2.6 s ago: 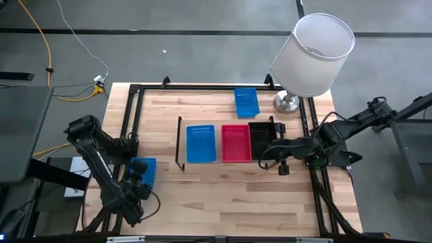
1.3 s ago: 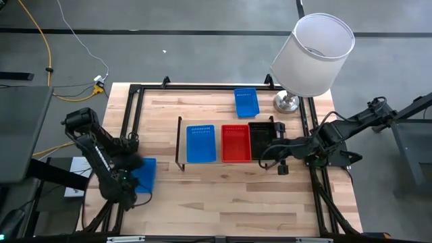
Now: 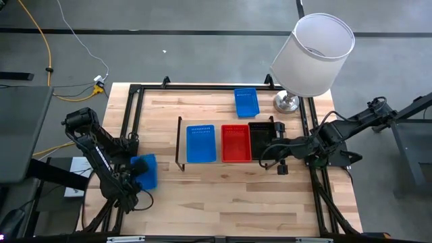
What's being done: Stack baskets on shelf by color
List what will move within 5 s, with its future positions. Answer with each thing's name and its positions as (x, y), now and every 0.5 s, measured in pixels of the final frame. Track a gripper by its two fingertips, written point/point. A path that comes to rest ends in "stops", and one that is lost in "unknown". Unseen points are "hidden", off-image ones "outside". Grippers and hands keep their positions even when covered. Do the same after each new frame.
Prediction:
blue plastic basket: (143, 172) (149, 167) (155, 161) (167, 157) (180, 153) (192, 148) (205, 138) (198, 132) (192, 125) (196, 134) (199, 143)
robot's left gripper: (134, 169)/(131, 170) (140, 165)/(140, 165) (143, 161)/(143, 161) (141, 169)/(141, 169) (177, 190)/(177, 190) (190, 166)/(190, 166) (194, 151)/(194, 151) (197, 135)/(197, 135) (178, 125)/(178, 125) (186, 132)/(186, 132) (187, 141)/(187, 141)

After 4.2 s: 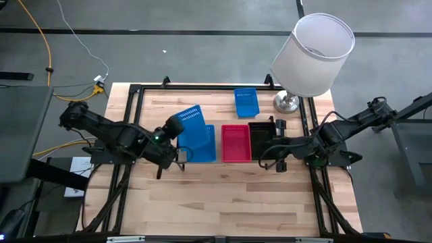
blue plastic basket: (192, 127) (198, 138) (200, 144) stops
robot's left gripper: (179, 127)/(179, 127) (187, 137)/(187, 137) (188, 138)/(187, 138) (190, 134)/(189, 134) (194, 135)/(190, 136) (191, 111)/(188, 117) (196, 104)/(197, 113) (187, 120)/(187, 128) (182, 133)/(182, 141) stops
robot's right gripper: (259, 146)/(259, 146) (258, 144)/(258, 144) (258, 143)/(258, 143) (258, 144)/(258, 144) (258, 144)/(258, 144) (258, 143)/(258, 143) (253, 130)/(253, 130) (244, 96)/(249, 91) (243, 92)/(251, 89) (250, 94)/(258, 93) (249, 96)/(258, 95)

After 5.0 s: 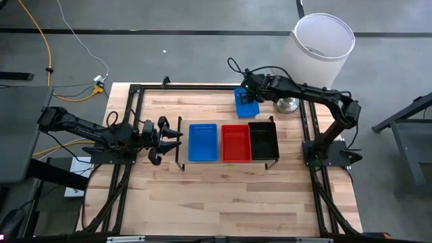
blue plastic basket: (246, 103) (246, 103) (246, 103) (247, 103) (247, 103) (247, 103) (247, 103) (246, 103) (241, 101) (235, 98) (221, 103)
robot's right gripper: (249, 96)/(258, 95) (252, 100)/(260, 100) (250, 103)/(258, 103) (248, 108)/(256, 107) (249, 102)/(257, 100) (252, 106)/(260, 103) (256, 106)/(261, 105) (255, 108)/(258, 107) (255, 108)/(256, 108) (247, 102)/(248, 102) (236, 95)/(236, 95)

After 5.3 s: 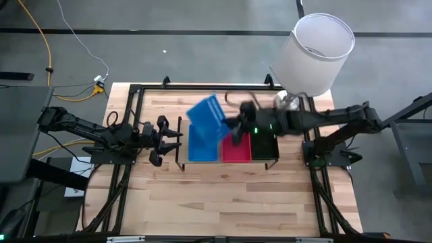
blue plastic basket: (209, 119) (208, 131) (200, 134) (199, 137) (198, 140) (197, 143) (197, 145) stops
robot's left gripper: (182, 135)/(181, 144) (181, 133)/(182, 142) (177, 126)/(180, 135) (172, 121)/(177, 128) (175, 128)/(178, 135) (176, 135)/(176, 135) (177, 142)/(177, 142) (183, 141)/(183, 141) (182, 138)/(182, 138) (175, 136)/(175, 136) (174, 155)/(174, 155)
robot's right gripper: (222, 119)/(222, 119) (223, 135)/(223, 135) (216, 137)/(216, 137) (213, 141)/(213, 141) (214, 143)/(214, 143) (211, 146)/(211, 146) (213, 149)/(213, 149) (214, 152)/(214, 152) (214, 151)/(215, 150) (211, 152)/(217, 149) (209, 159)/(215, 153)

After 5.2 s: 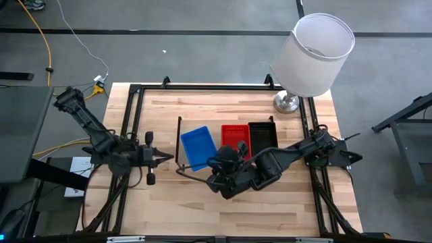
robot's left gripper: (174, 157)/(174, 157) (183, 152)/(183, 152) (186, 140)/(186, 140) (192, 134)/(192, 134) (187, 127)/(187, 127) (169, 129)/(169, 129) (163, 140)/(163, 140) (161, 154)/(161, 154) (162, 154)/(162, 154) (165, 152)/(165, 152) (165, 151)/(165, 151)
robot's right gripper: (209, 162)/(215, 155) (210, 162)/(216, 155) (210, 162)/(216, 155) (210, 162)/(216, 155) (212, 162)/(217, 154) (240, 155)/(244, 150) (278, 145)/(278, 145) (283, 141)/(283, 141) (283, 143)/(283, 143) (285, 148)/(285, 148) (276, 145)/(276, 145)

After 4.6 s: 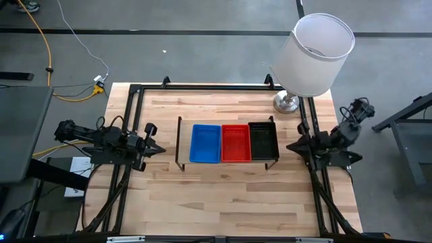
blue plastic basket: (205, 143) (204, 143) (202, 143) (201, 143) (201, 143) (200, 143) (196, 141) (191, 139) stops
blue plastic basket: (205, 143) (204, 143) (202, 143) (201, 143) (201, 143) (200, 143) (196, 141) (191, 139) stops
blue plastic basket: (205, 143) (204, 143) (202, 143) (201, 143) (201, 143) (200, 143) (196, 141) (191, 139) stops
red plastic basket: (236, 143) (235, 143) (232, 142) (232, 142) (232, 142) (230, 142) (225, 141) (220, 140) stops
black plastic basket: (264, 140) (262, 140) (259, 140) (257, 140) (257, 140) (256, 140) (251, 140) (246, 139) stops
robot's right gripper: (286, 148)/(286, 148) (275, 146)/(275, 146) (271, 148)/(271, 148) (271, 148)/(271, 148) (272, 140)/(272, 140) (256, 142)/(256, 142) (242, 142)/(242, 142) (230, 140)/(230, 140) (221, 138)/(221, 138) (238, 141)/(238, 141) (255, 132)/(255, 132)

